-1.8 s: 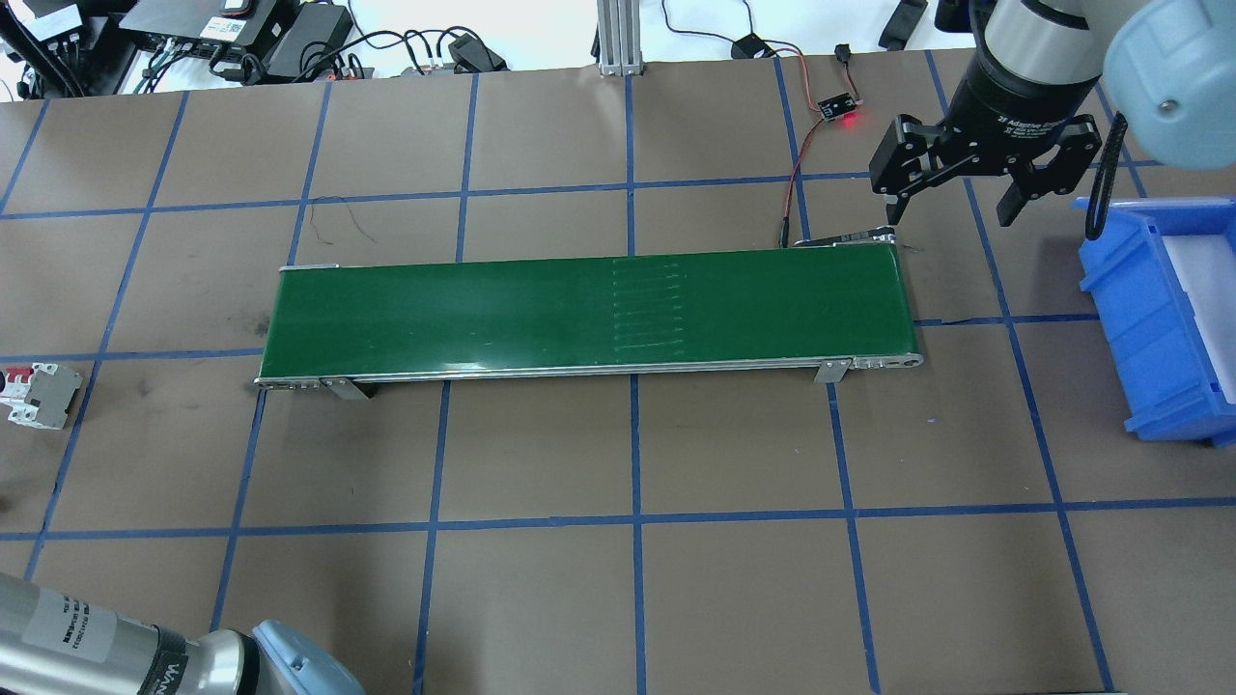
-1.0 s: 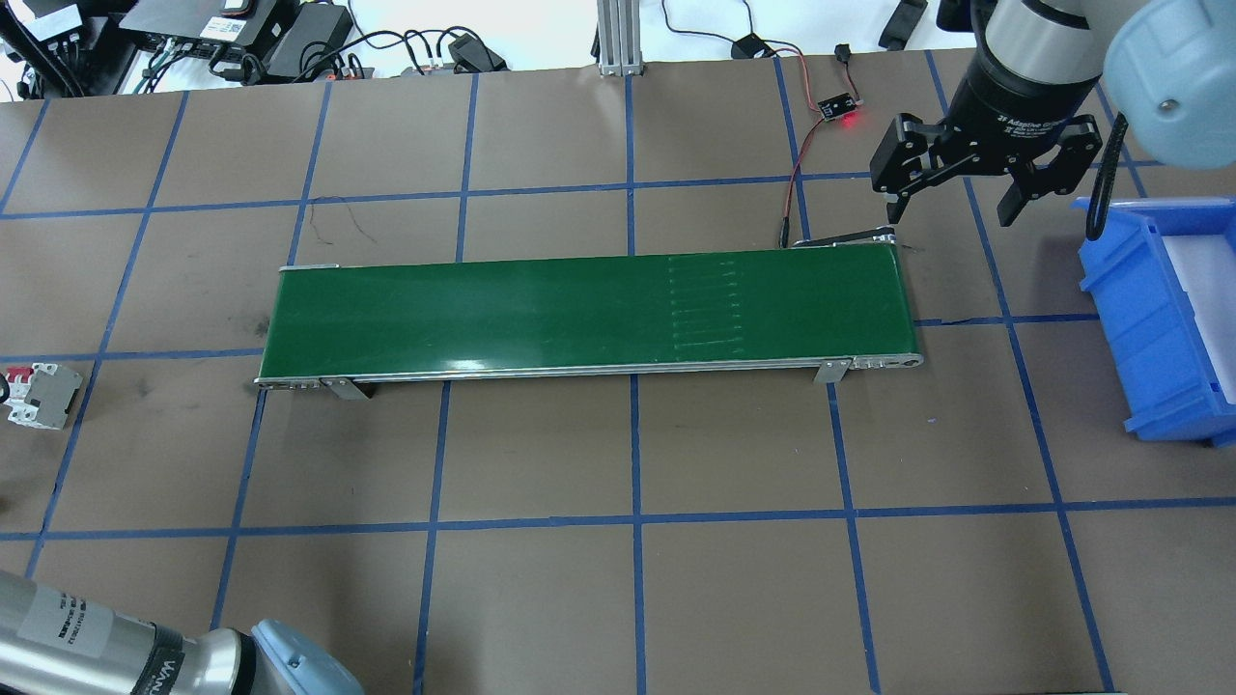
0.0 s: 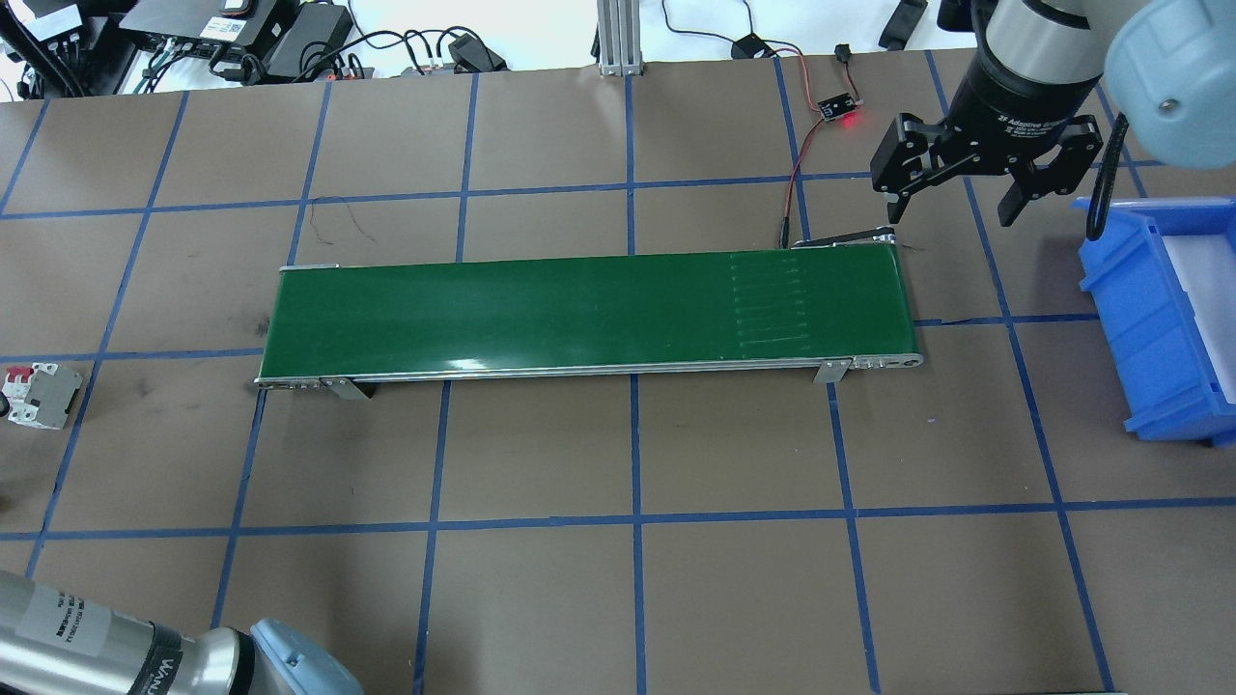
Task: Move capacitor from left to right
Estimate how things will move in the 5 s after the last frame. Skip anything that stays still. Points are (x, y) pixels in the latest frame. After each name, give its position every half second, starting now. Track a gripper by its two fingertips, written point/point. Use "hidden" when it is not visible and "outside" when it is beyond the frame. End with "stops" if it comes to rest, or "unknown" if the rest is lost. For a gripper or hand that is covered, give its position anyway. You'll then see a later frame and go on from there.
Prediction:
dark cylindrical capacitor: hidden hidden hidden hidden hidden hidden hidden hidden (17, 278) (76, 274) (172, 273)
robot's left gripper: outside outside outside outside outside outside outside outside outside (61, 282)/(94, 281) (170, 280)/(202, 279)

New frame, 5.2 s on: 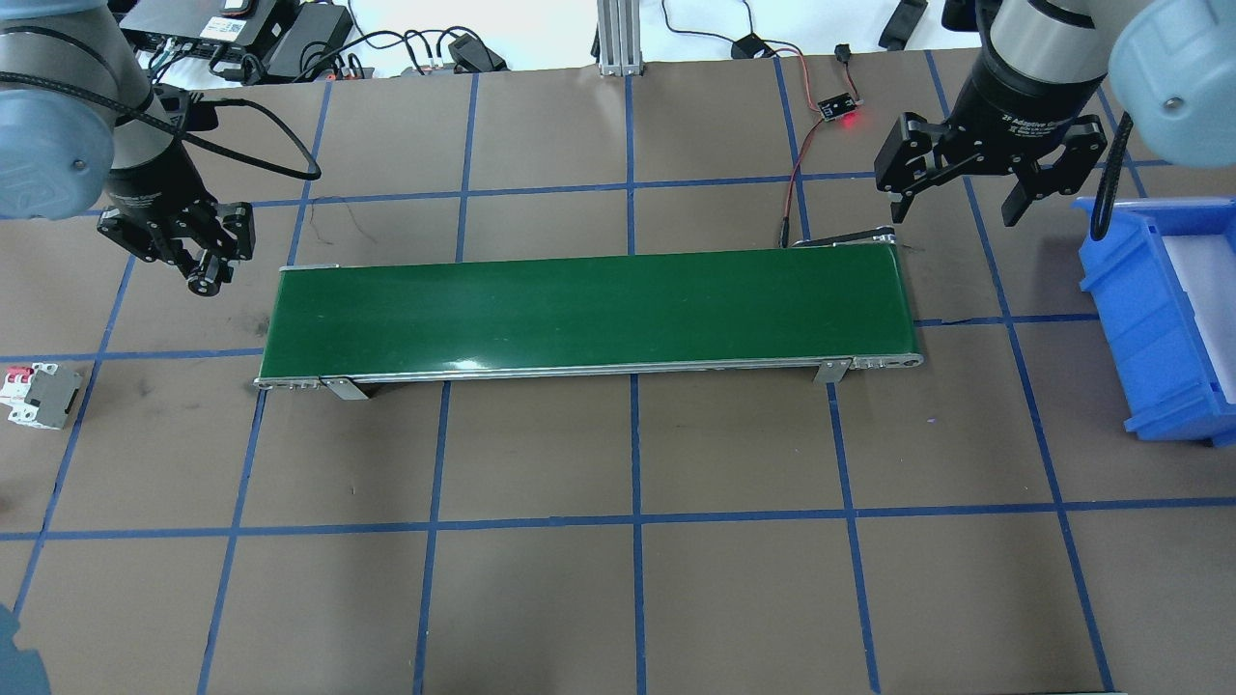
dark cylindrical capacitor: (207, 274) (264, 270) (299, 262) (317, 266) (323, 292) (336, 296) (348, 300) (364, 303) (411, 298) (451, 295) (481, 294)
robot's left gripper: (200, 282)/(231, 280) (254, 282)/(283, 277) (295, 272)/(322, 267) (306, 268)/(333, 263) (315, 302)/(341, 298) (321, 315)/(348, 311) (310, 301)/(358, 292) (293, 297)/(364, 284) (265, 259)/(341, 246) (190, 228)/(274, 215) (121, 223)/(215, 220)
robot's right gripper: (900, 215)/(1003, 218) (903, 214)/(1007, 218) (905, 215)/(1008, 219) (907, 217)/(1010, 222) (907, 217)/(1010, 221) (908, 217)/(1011, 222) (911, 216)/(1015, 222) (912, 216)/(1016, 221) (909, 213)/(1011, 219) (902, 212)/(1003, 217) (880, 211)/(976, 218)

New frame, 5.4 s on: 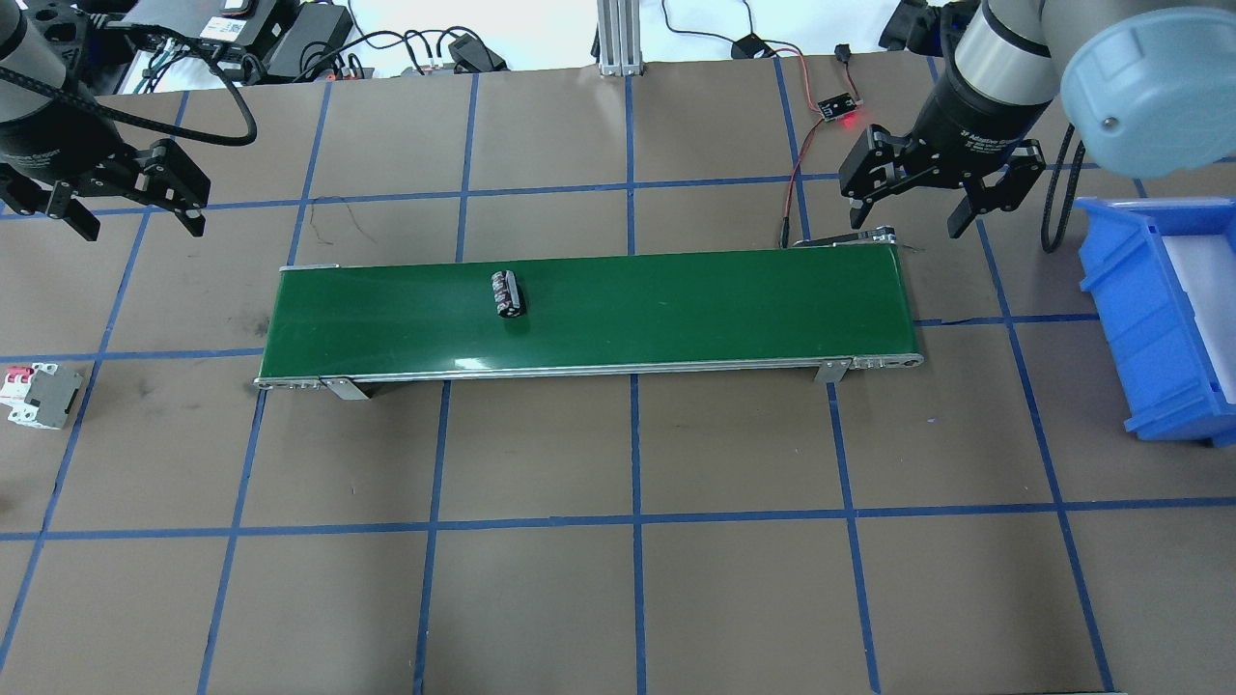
dark cylindrical capacitor: (506, 293) (534, 293) (569, 291) (598, 290) (629, 288) (663, 287) (699, 286) (728, 286) (743, 287) (759, 287) (799, 268)
robot's left gripper: (98, 234)/(197, 230) (135, 226)/(233, 222) (148, 222)/(247, 220) (156, 221)/(255, 221) (128, 219)/(231, 225) (135, 218)/(237, 222) (167, 219)/(264, 219) stops
robot's right gripper: (859, 221)/(950, 230) (834, 222)/(919, 228) (808, 228)/(886, 229) (781, 246)/(853, 244) (740, 254)/(807, 255) (738, 256)/(803, 255) (737, 271)/(800, 270) (735, 275)/(797, 273) (735, 279)/(792, 278) (752, 288)/(775, 287) (769, 273)/(794, 272)

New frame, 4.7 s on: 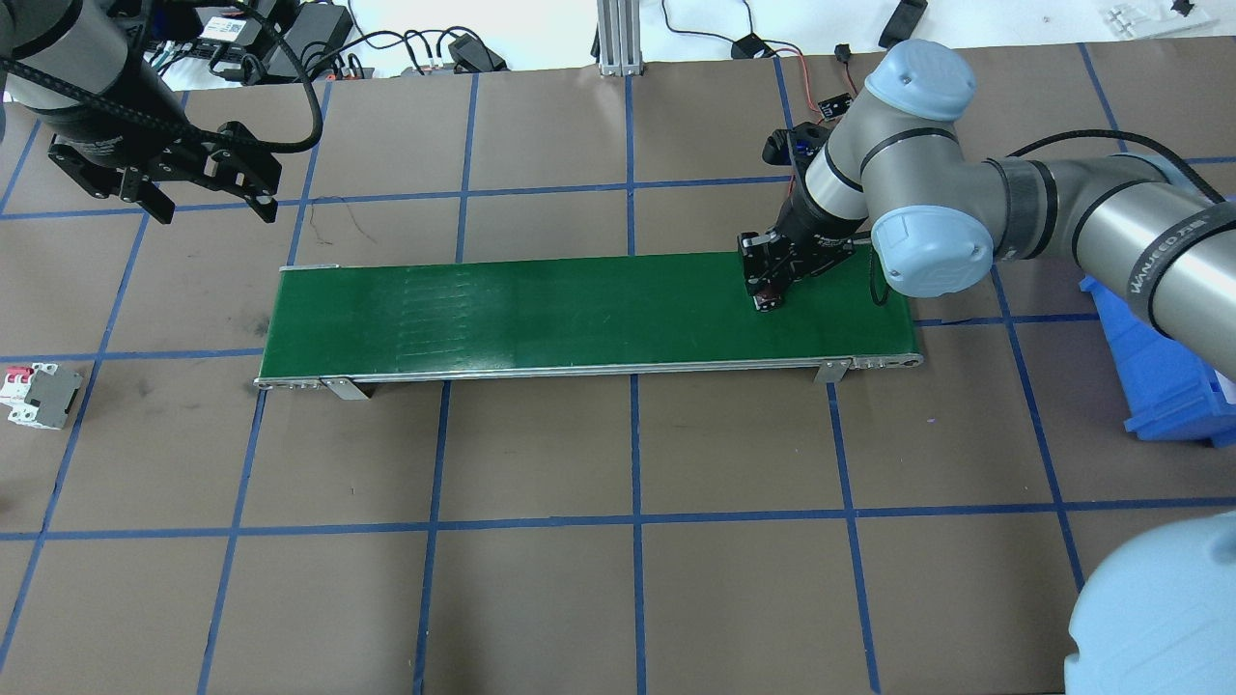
dark cylindrical capacitor: (765, 288) (821, 256) (999, 222) (1126, 197) hidden hidden hidden hidden (1192, 282) stops
robot's right gripper: (753, 287)/(777, 287) (803, 257)/(830, 255) (970, 210)/(1004, 205) (1153, 197)/(1192, 190) outside outside outside (1197, 293)/(1224, 289) (1185, 270)/(1215, 266) (1211, 226)/outside outside

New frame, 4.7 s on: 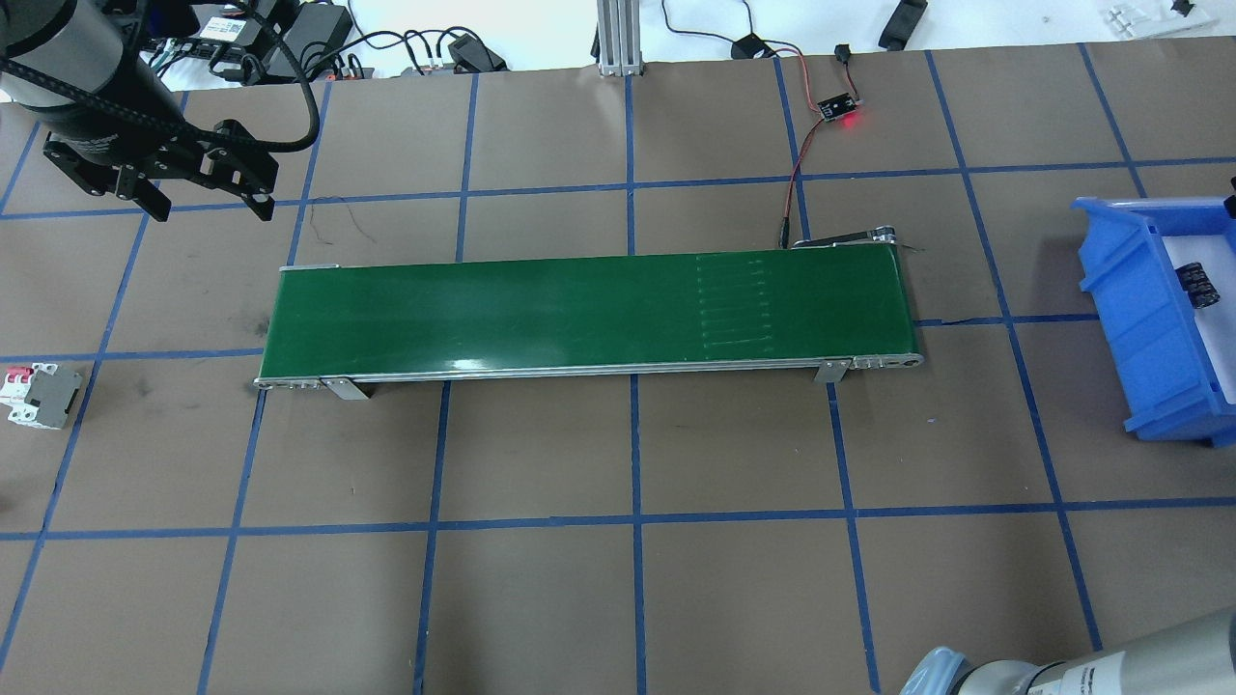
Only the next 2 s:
robot's right gripper: outside outside (1087, 160)/(1200, 166) (920, 176)/(1028, 189) (870, 183)/(974, 199)

